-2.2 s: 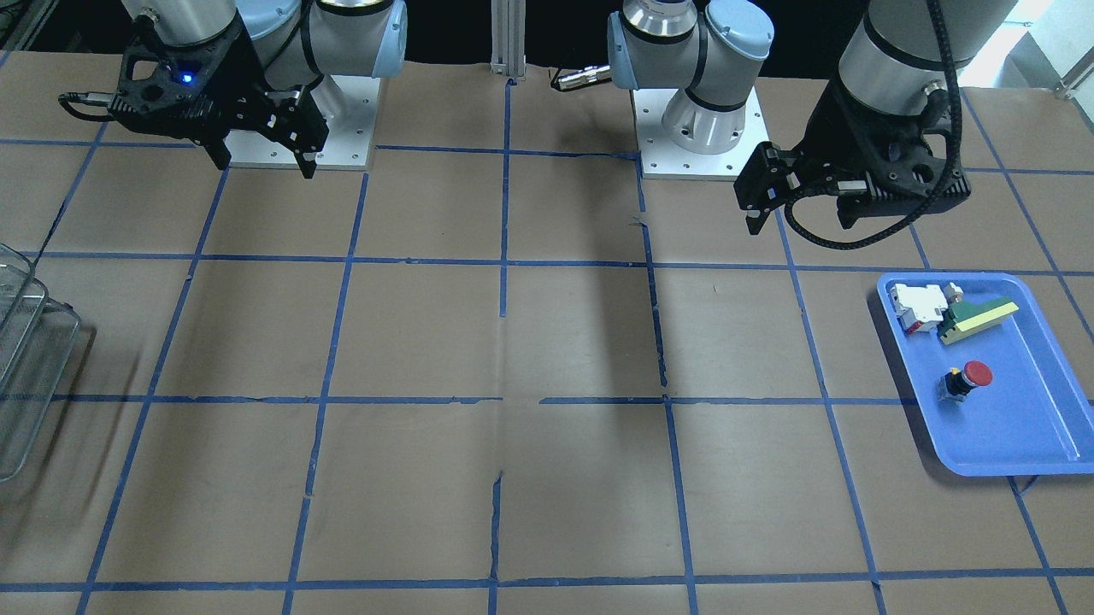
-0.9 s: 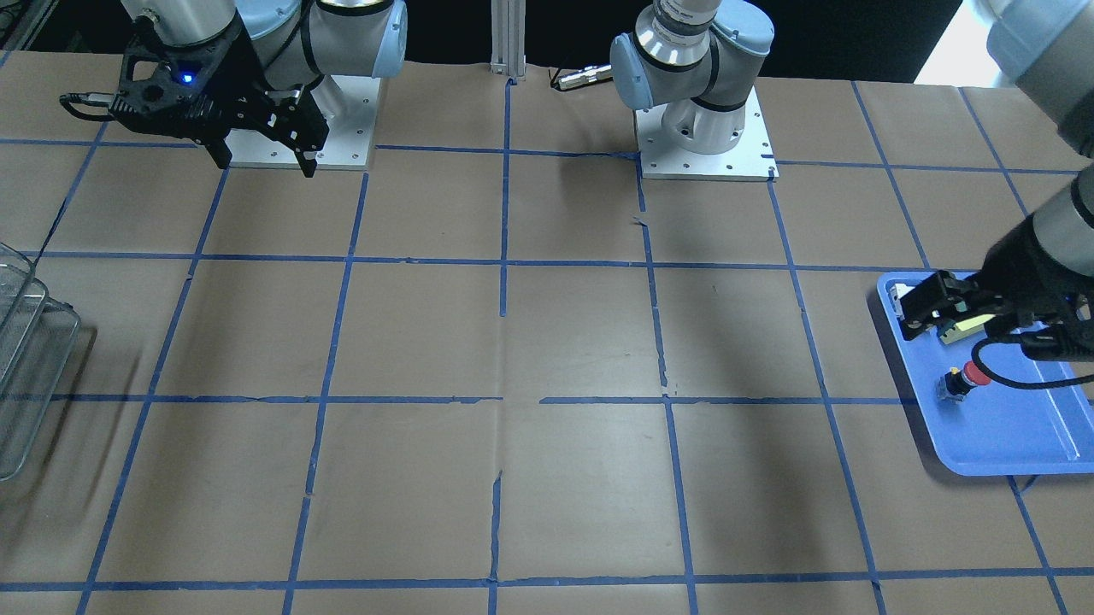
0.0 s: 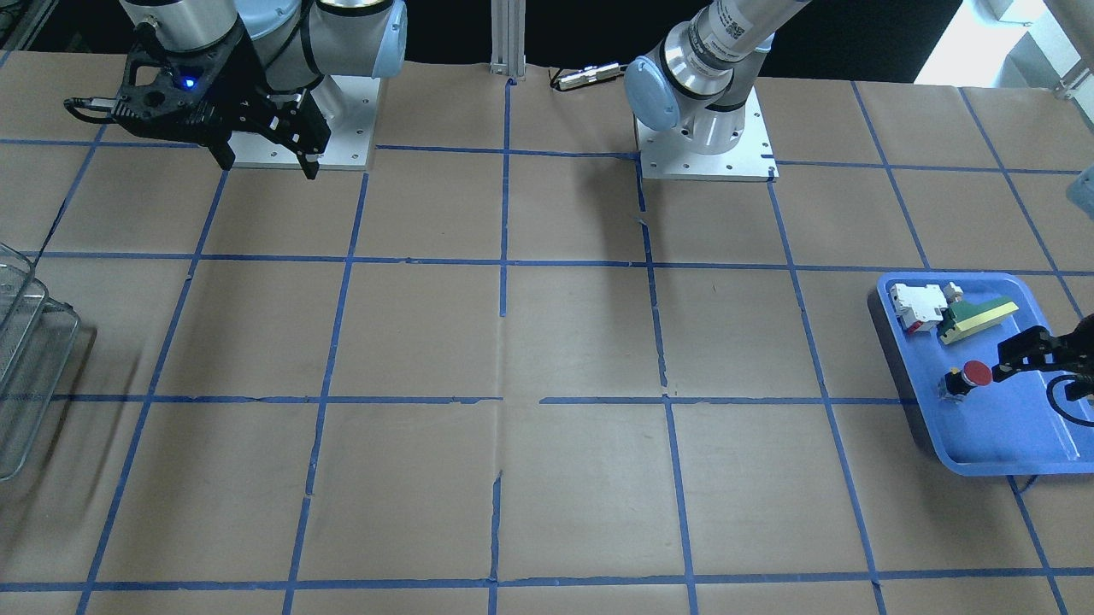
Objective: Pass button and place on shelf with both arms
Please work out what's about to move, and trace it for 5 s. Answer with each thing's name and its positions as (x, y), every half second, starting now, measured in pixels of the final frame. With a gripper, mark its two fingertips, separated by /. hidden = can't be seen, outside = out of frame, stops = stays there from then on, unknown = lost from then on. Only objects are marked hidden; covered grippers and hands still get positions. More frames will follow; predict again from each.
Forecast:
red push button: (968, 379) (968, 379) (968, 379) (968, 379) (968, 379) (961, 375) (901, 336) (837, 296) (734, 245) (630, 194) (583, 158)
robot's left gripper: (1064, 393)/(996, 376) (1016, 389)/(956, 375) (988, 380)/(931, 367) (992, 378)/(940, 366) (992, 380)/(948, 369) (986, 383)/(959, 376) (985, 362)/(957, 356) (849, 293)/(825, 282) (716, 241)/(703, 221) (634, 199)/(629, 174) (570, 154)/(569, 125)
robot's right gripper: (312, 177)/(237, 169) (312, 178)/(237, 170) (311, 179)/(236, 170) (311, 179)/(236, 170) (312, 181)/(237, 172) (312, 181)/(237, 172) (311, 182)/(237, 172) (325, 181)/(272, 167) (346, 189)/(331, 159) (366, 212)/(371, 161) (376, 240)/(388, 179)

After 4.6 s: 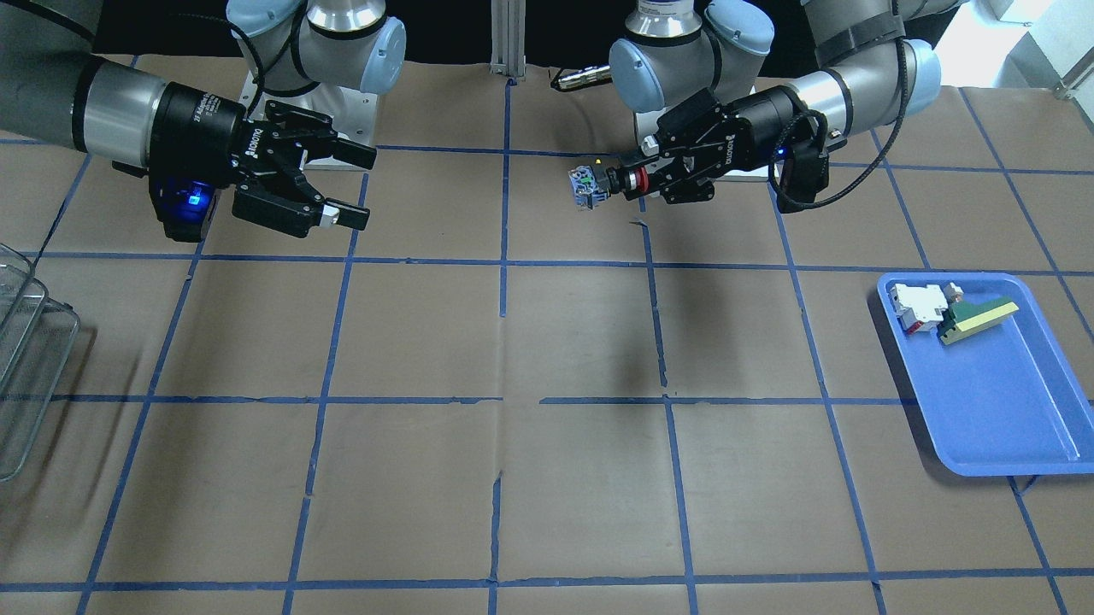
red push button: (609, 183) (576, 151) (543, 119) (530, 107) (525, 104) (520, 102) (518, 100) stops
robot's left gripper: (621, 192)/(618, 167) (562, 144)/(561, 114) (552, 126)/(549, 94) (546, 123)/(543, 91) (542, 120)/(540, 88) (537, 118)/(535, 86) stops
robot's right gripper: (368, 219)/(375, 164) (379, 241)/(394, 181) (396, 205)/(413, 151) (419, 170)/(431, 112) (452, 151)/(457, 95) (476, 134)/(476, 80) (484, 126)/(482, 72) (489, 110)/(486, 57) (490, 114)/(486, 61) (492, 117)/(488, 65) (500, 102)/(499, 75)

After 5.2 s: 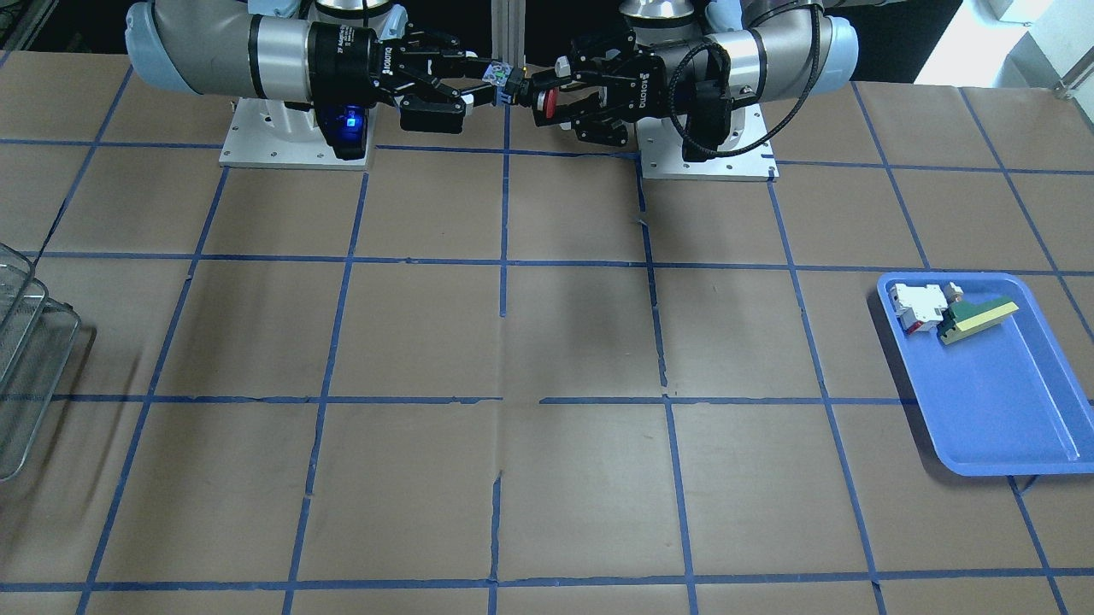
red push button: (518, 91) (518, 91) (500, 96) (436, 116) (372, 136) (279, 155) (174, 167) hidden hidden hidden hidden
robot's left gripper: (532, 118)/(529, 86) (532, 118)/(529, 87) (533, 121)/(530, 86) (545, 140)/(541, 75) (596, 194)/(575, 144) (681, 271)/(642, 248) (775, 325)/(718, 317) (833, 312)/(755, 310) (837, 265)/(755, 262) (827, 244)/(750, 241) (833, 239)/(755, 238)
robot's right gripper: (501, 99)/(500, 77) (501, 99)/(501, 77) (501, 100)/(500, 78) (493, 104)/(492, 81) (387, 129)/(386, 108) (264, 151)/(254, 135) (118, 161)/(89, 151) outside outside outside outside

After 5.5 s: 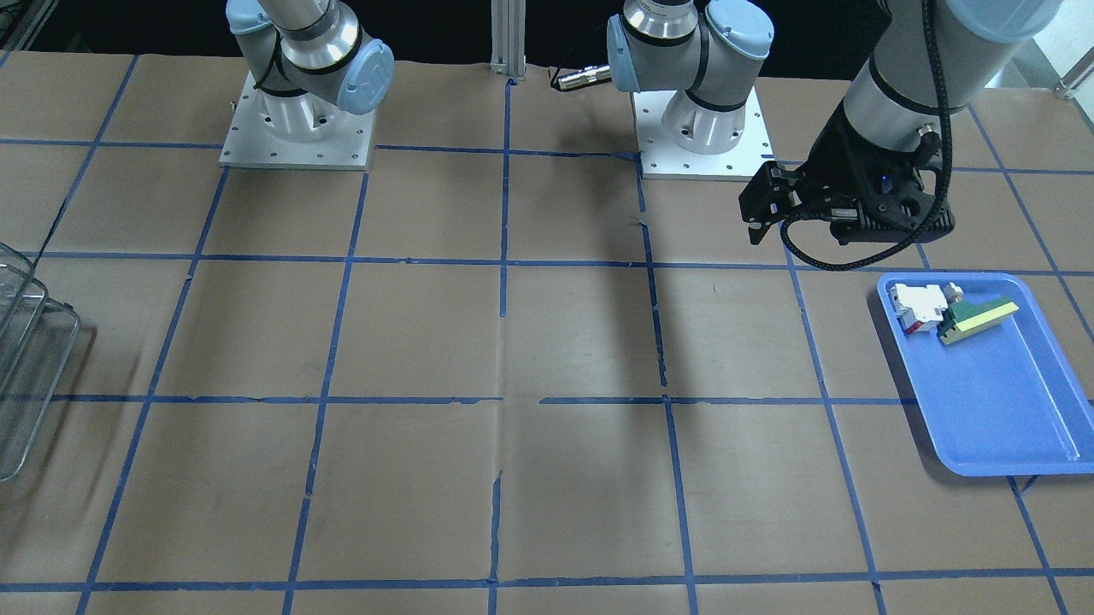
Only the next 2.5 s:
robot's left gripper: (835, 238)/(756, 238) (837, 237)/(757, 236) (837, 233)/(757, 232) (836, 225)/(757, 226) (838, 219)/(758, 222) (839, 211)/(759, 214)
robot's right gripper: outside outside (30, 215)/outside (206, 182)/(117, 180) (323, 166)/(241, 161) (314, 161)/(235, 154)

